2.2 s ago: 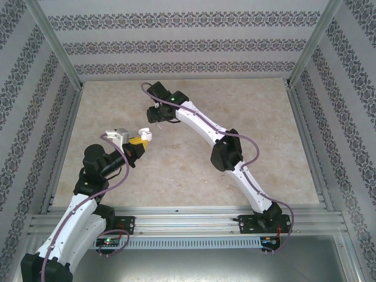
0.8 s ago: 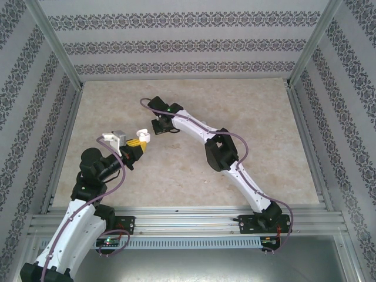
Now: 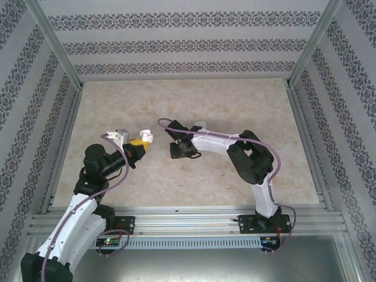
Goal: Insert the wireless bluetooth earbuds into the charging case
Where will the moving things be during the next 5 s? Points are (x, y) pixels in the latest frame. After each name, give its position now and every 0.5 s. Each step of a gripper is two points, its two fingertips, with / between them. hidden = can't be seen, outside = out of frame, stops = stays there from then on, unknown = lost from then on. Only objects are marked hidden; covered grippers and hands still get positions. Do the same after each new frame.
white earbud charging case: (146, 136) (147, 137) (147, 137) (148, 138) (150, 137) (152, 135) (155, 134) (157, 132) stops
robot's left gripper: (146, 142)/(147, 142) (146, 142)/(147, 143) (146, 142)/(147, 143) (147, 143)/(148, 144) (148, 144)/(149, 145) (150, 142)/(151, 143) (154, 137)/(155, 138) (156, 137)/(157, 139) stops
robot's right gripper: (175, 155)/(182, 154) (177, 151)/(186, 150) (177, 149)/(184, 147) (179, 150)/(184, 149) (180, 150)/(182, 150) (185, 135)/(186, 135) (173, 128)/(174, 128) (167, 120)/(167, 120) (161, 125)/(162, 125) stops

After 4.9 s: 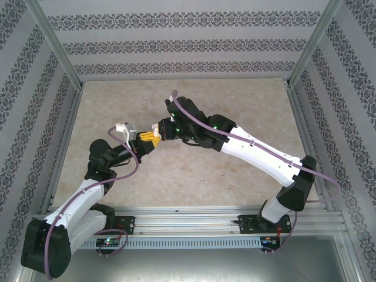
white earbud charging case: (158, 130) (158, 130) (159, 131) (159, 131) (159, 131) (162, 131) (165, 130) (166, 130) (167, 131) (175, 139) (184, 144)
robot's left gripper: (157, 136)/(158, 137) (157, 136)/(158, 137) (158, 136)/(158, 138) (157, 137)/(158, 138) (157, 137)/(158, 138) (160, 134)/(160, 136) (162, 135)/(163, 136) (163, 134)/(164, 134) (164, 134)/(165, 135) (172, 142)/(173, 143) (182, 146)/(183, 147)
robot's right gripper: (161, 128)/(162, 128) (160, 127)/(161, 127) (160, 129)/(163, 129) (159, 129)/(167, 129) (162, 119)/(172, 119) (163, 115)/(169, 117) (162, 121)/(166, 122) (166, 123)/(170, 124) (168, 124)/(174, 125) (197, 129)/(205, 130) (218, 139)/(227, 140)

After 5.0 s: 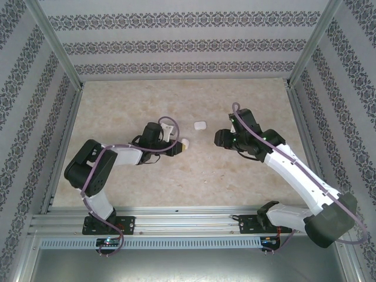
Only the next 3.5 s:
robot's left gripper: (182, 147)/(183, 147) (182, 148)/(186, 148) (170, 137)/(181, 140) (125, 124)/(146, 130) (109, 137)/(130, 139) (114, 137)/(134, 139) (111, 129)/(131, 129) (111, 129)/(131, 130)
robot's right gripper: (218, 138)/(227, 140) (232, 140)/(243, 143) (243, 133)/(265, 137) (256, 140)/(278, 144) (249, 134)/(270, 136) (245, 129)/(265, 130) stops

